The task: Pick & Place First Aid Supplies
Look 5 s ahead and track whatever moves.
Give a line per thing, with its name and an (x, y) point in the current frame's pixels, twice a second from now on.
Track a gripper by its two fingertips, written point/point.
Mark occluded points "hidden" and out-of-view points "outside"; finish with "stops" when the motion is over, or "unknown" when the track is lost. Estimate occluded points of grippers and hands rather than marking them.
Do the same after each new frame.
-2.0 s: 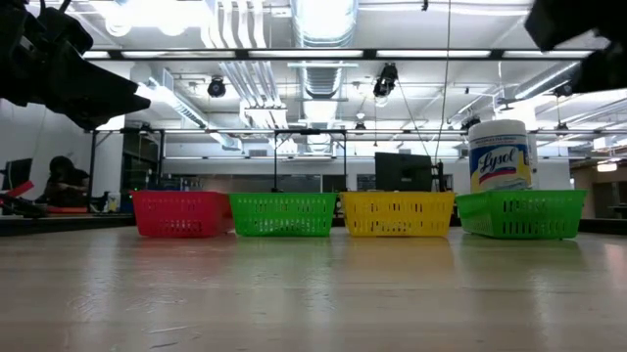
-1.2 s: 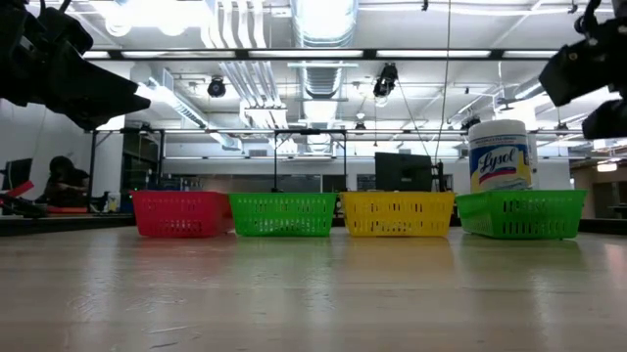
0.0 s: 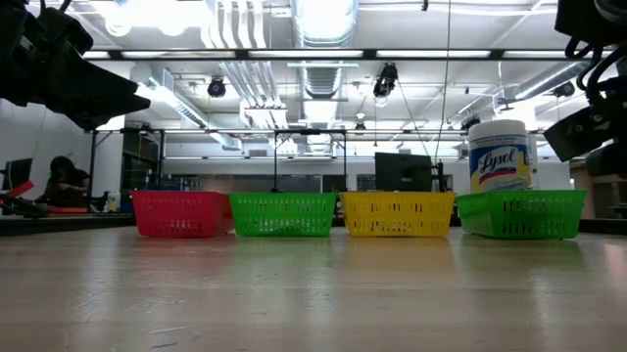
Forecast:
flat adhesive bandage packet: hidden hidden hidden (556, 162) (482, 146) (406, 132) (400, 156) (399, 201) (399, 225) stops
robot's right gripper: outside outside outside (579, 180)/(579, 180) (416, 106)/(416, 106) (402, 125)/(402, 125) (393, 149)/(393, 149) (390, 194)/(390, 194) (390, 210)/(390, 210) stops

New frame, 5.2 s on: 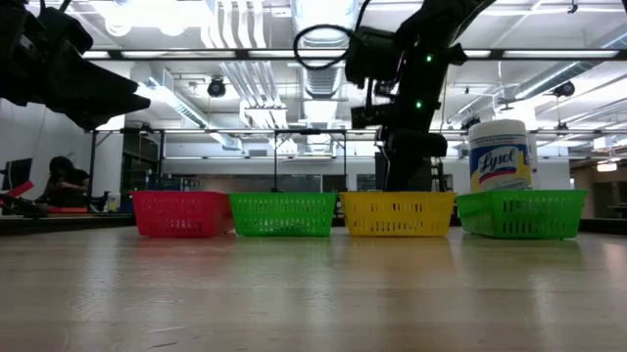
robot's right gripper: (388, 200)/(386, 197) (390, 150)/(389, 149) (473, 110)/(466, 114) (602, 100)/(592, 110) outside outside outside outside outside outside outside

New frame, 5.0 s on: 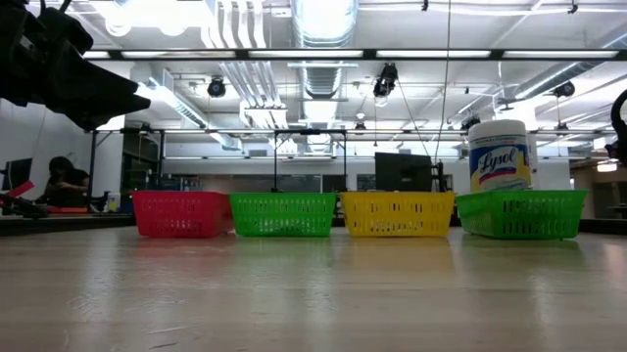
beige bandage: hidden hidden hidden hidden (532, 91) (461, 90) (410, 95) (391, 110) (387, 147) (389, 196) (391, 206)
robot's right gripper: outside outside outside (620, 175)/(620, 175) (518, 74)/(518, 74) (478, 78)/(478, 78) (397, 91)/(397, 91) (383, 102)/(383, 102) (380, 142)/(380, 142) (377, 191)/(377, 191) (383, 206)/(383, 206)

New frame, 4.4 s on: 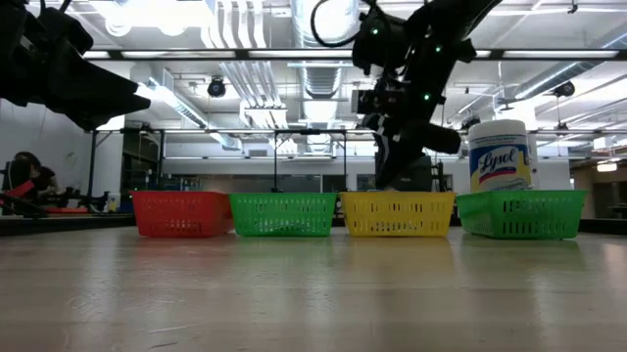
beige bandage: (389, 194) (391, 204) (392, 215) (394, 223) stops
robot's right gripper: (379, 185)/(379, 185) (384, 207)/(384, 206) (385, 207)/(385, 207) (388, 208)/(384, 206) (401, 160)/(399, 160) (456, 139)/(455, 140) (513, 119)/(512, 119) (621, 104)/(621, 104) outside outside outside

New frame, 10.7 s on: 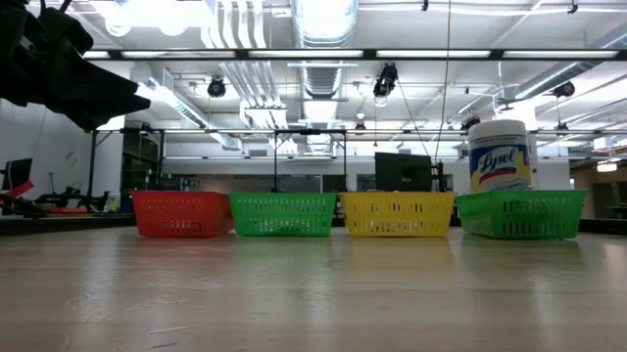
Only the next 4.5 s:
white gauze roll: hidden hidden hidden hidden hidden hidden hidden hidden (576, 127) (539, 103)
robot's right gripper: outside outside outside outside outside outside outside outside (563, 136)/(563, 137) (511, 97)/(511, 97)

